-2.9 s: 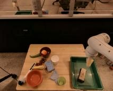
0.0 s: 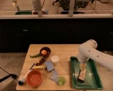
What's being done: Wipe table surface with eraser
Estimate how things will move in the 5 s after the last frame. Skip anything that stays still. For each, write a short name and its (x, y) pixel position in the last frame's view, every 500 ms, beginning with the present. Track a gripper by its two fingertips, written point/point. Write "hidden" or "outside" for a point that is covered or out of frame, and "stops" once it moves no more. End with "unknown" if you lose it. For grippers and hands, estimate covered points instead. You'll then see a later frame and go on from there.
wooden eraser with black felt: (82, 75) (82, 75) (82, 75) (82, 75) (82, 75) (82, 75) (81, 74) (80, 74) (79, 73) (79, 73) (78, 72)
green plastic tray: (85, 73) (85, 73) (85, 73) (85, 73) (85, 73) (85, 73) (84, 73) (84, 73) (83, 73) (83, 73) (83, 73)
robot's right gripper: (81, 70)/(76, 58) (79, 71)/(73, 59) (81, 73)/(75, 61) (85, 76)/(76, 64) (86, 78)/(76, 67) (87, 79)/(78, 69) (86, 79)/(78, 71) (84, 78)/(78, 72) (79, 74)/(78, 73) (78, 74)/(77, 73) (76, 73)/(75, 72)

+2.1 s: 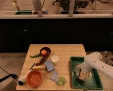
wooden eraser with black felt: (82, 75) (81, 75) (81, 74) (80, 74) (79, 73) (78, 73) (78, 72) (77, 72) (76, 71) (74, 68) (72, 64)
green plastic tray: (85, 73) (85, 73) (84, 73) (84, 73) (83, 73) (83, 73) (82, 73) stops
robot's right gripper: (86, 78)/(76, 68) (88, 79)/(78, 69) (85, 78)/(78, 71) (83, 78)/(79, 73) (79, 74)/(78, 73) (78, 73)/(77, 72) (76, 73)/(75, 72) (74, 73)/(73, 71) (76, 70)/(76, 70) (76, 67)/(75, 67) (72, 63)/(71, 62)

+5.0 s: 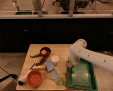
wooden eraser with black felt: (72, 64) (71, 64) (71, 63) (70, 63) (70, 63) (69, 62) (68, 62) (68, 62) (67, 61) (67, 61) (65, 60)
robot's right gripper: (72, 63)/(71, 62) (72, 64)/(70, 62) (70, 62)/(70, 62) (69, 62)/(68, 62) (68, 62)/(67, 62) (67, 62)/(66, 62) (67, 62)/(66, 62) (67, 62)/(66, 62) (67, 60)/(67, 60) (66, 59)/(66, 59) (65, 59)/(64, 58)

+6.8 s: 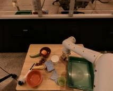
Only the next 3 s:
wooden eraser with black felt: (65, 56) (65, 56) (65, 57) (65, 56) (65, 55) (62, 55) (61, 57)
robot's right gripper: (64, 55)/(64, 55) (64, 56)/(63, 56) (64, 57)/(63, 56) (65, 55)/(64, 55) (65, 54)/(64, 53) (62, 54)/(61, 53) (60, 56)/(59, 56)

